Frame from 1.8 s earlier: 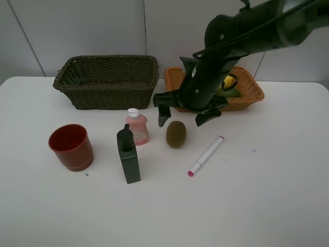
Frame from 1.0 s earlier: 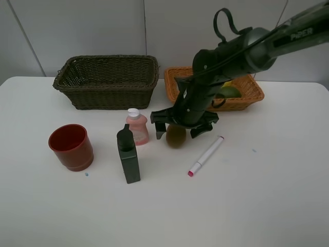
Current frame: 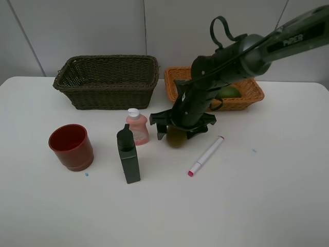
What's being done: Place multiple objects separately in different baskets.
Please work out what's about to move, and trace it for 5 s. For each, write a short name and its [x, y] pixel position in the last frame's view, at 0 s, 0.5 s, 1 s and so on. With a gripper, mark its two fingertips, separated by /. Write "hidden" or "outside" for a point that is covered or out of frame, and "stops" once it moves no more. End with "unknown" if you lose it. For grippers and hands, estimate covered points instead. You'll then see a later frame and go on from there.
brown kiwi fruit: [176, 134] [178, 132] [180, 129] [187, 100] [199, 62] [203, 50] [193, 66] [188, 77] [185, 83] [181, 89] [181, 89]
right gripper: [159, 140]/[188, 139] [163, 137]/[189, 135] [168, 134]/[191, 132] [173, 105]/[199, 102] [186, 66]/[212, 64] [191, 53]/[214, 53] [183, 70]/[203, 70] [179, 81]/[198, 80] [176, 81]/[200, 79] [176, 76]/[206, 74] [182, 67]/[214, 65]

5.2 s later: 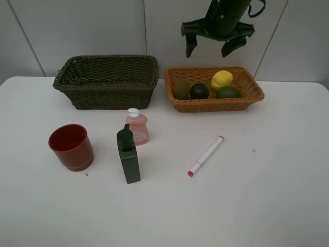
white marker with pink ends: [206, 156] [206, 156] [206, 156] [206, 156] [206, 156] [206, 156] [206, 156] [206, 157] [207, 158] [209, 156] [222, 142]
right gripper: [188, 58]/[224, 57] [207, 46]/[250, 54] [200, 94]/[241, 108] [194, 129]/[234, 147] [189, 139]/[225, 157] [190, 138]/[223, 159] [191, 143]/[223, 163] [194, 148]/[221, 165] [204, 155]/[212, 159] [206, 153]/[214, 157] [218, 141]/[227, 144]

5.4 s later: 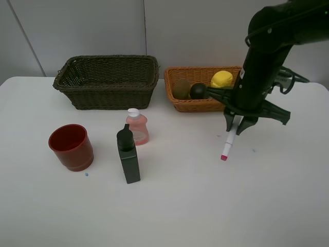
white marker with pink ends: [233, 132] [243, 59] [194, 18] [152, 30] [140, 39] [134, 53] [134, 73] [134, 73] hidden hidden hidden
right gripper: [228, 131]/[238, 135] [237, 61]/[248, 62] [189, 18]/[198, 19] [147, 34]/[155, 37] [134, 44]/[142, 46] [127, 59]/[136, 60] [126, 80]/[135, 80] [126, 80]/[135, 80] [126, 79]/[136, 77] [125, 76]/[138, 72] [125, 74]/[141, 67]

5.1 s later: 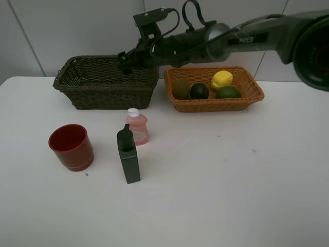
right gripper: [125, 74]/[141, 66] [132, 44]/[156, 33] [153, 42]/[193, 34] [195, 36]/[242, 27] [287, 43]/[309, 32] outside outside outside outside outside outside

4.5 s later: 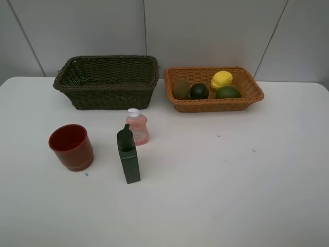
left gripper: outside outside outside outside outside outside outside outside [0, 100]/[20, 97] [6, 127]/[44, 125] [41, 141]/[74, 139]

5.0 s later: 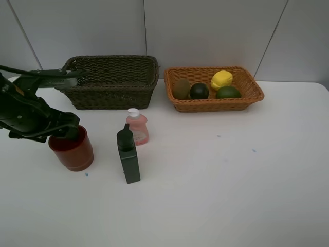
dark red cup: [71, 147] [71, 147] [74, 150] [76, 152] [75, 147] [66, 79] [68, 60] [73, 53] [80, 61] [85, 76] [86, 78]
left gripper: [44, 143]/[77, 140] [51, 149]/[78, 145] [55, 156]/[77, 151] [62, 157]/[71, 154] [61, 153]/[69, 150] [51, 87]/[60, 84] [53, 66]/[61, 63] [59, 56]/[66, 53] [67, 61]/[73, 59] [73, 76]/[78, 74] [72, 77]/[80, 75]

